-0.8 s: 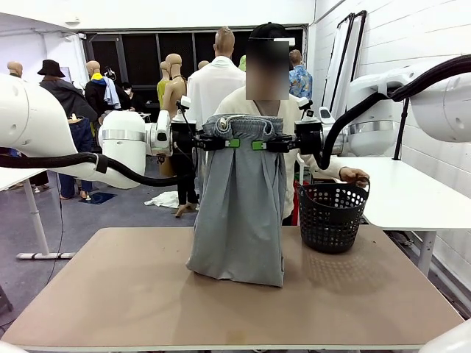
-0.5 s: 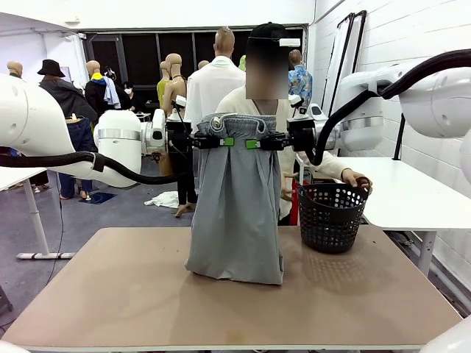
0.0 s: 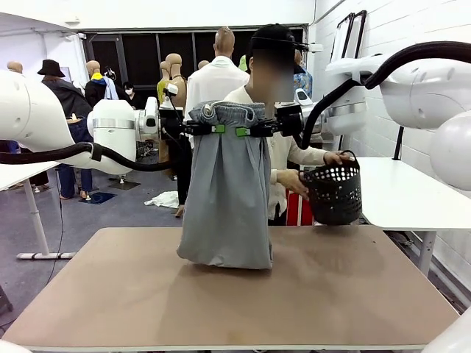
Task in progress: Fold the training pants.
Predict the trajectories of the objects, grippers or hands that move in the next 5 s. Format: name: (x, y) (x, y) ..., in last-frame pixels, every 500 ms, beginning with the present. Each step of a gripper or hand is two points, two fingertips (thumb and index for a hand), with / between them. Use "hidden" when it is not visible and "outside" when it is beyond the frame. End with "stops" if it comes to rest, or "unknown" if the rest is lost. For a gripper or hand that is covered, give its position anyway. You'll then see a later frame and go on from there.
grey training pants: (227, 188) (226, 180) (226, 186) (224, 176) (223, 177) (224, 189) (223, 197) (223, 201) (223, 205) (223, 219) (223, 232)
black perforated basket: (333, 191) (340, 172) (358, 165) (369, 170) stops
hand on the left: (306, 173)/(313, 191) (326, 160)/(340, 168) (350, 154)/(364, 160) (363, 156)/(376, 165) (337, 189)/(342, 196) (302, 224)/(300, 232) (312, 224)/(310, 233) (316, 224)/(312, 233) (321, 223)/(315, 233) outside outside
hand on the right: (341, 163)/(351, 157) (325, 151)/(331, 149) (341, 147)/(348, 144) (352, 150)/(360, 147) outside outside outside outside outside outside outside
robot's left gripper: (225, 129)/(225, 128) (223, 125)/(223, 125) (223, 127)/(223, 126) (222, 123)/(222, 122) (222, 124)/(222, 123) (224, 143)/(223, 143) (218, 163)/(218, 164) (218, 176)/(218, 176) (218, 177)/(218, 177) (219, 196)/(219, 197) (219, 220)/(219, 221)
robot's right gripper: (237, 132)/(237, 133) (235, 129)/(236, 129) (235, 129)/(235, 130) (231, 126)/(231, 127) (227, 129)/(227, 130) (227, 149)/(227, 150) (233, 167)/(233, 167) (233, 179)/(233, 179) (233, 179)/(233, 179) (235, 197)/(235, 196) (236, 221)/(236, 220)

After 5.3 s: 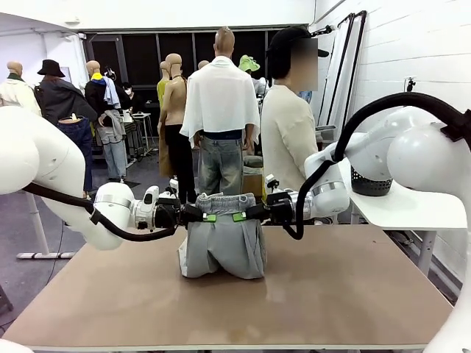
grey training pants: (223, 237) (222, 239) (222, 239) (222, 239) (222, 242) (222, 245) (222, 245) stops
robot's left gripper: (216, 220)/(216, 221) (213, 221)/(213, 223) (214, 221)/(213, 222) (215, 220)/(214, 221) (217, 221)/(216, 223) (217, 228)/(217, 229) (218, 229)/(217, 230) (218, 230)/(218, 232) (218, 233)/(217, 235) (216, 229)/(212, 238) (204, 226)/(196, 243)
robot's right gripper: (233, 220)/(233, 219) (229, 220)/(228, 219) (228, 220)/(228, 219) (228, 221)/(228, 220) (228, 222)/(228, 221) (229, 228)/(228, 227) (230, 229)/(229, 228) (231, 231)/(230, 229) (231, 234)/(230, 232) (238, 235)/(232, 225) (250, 235)/(240, 221)

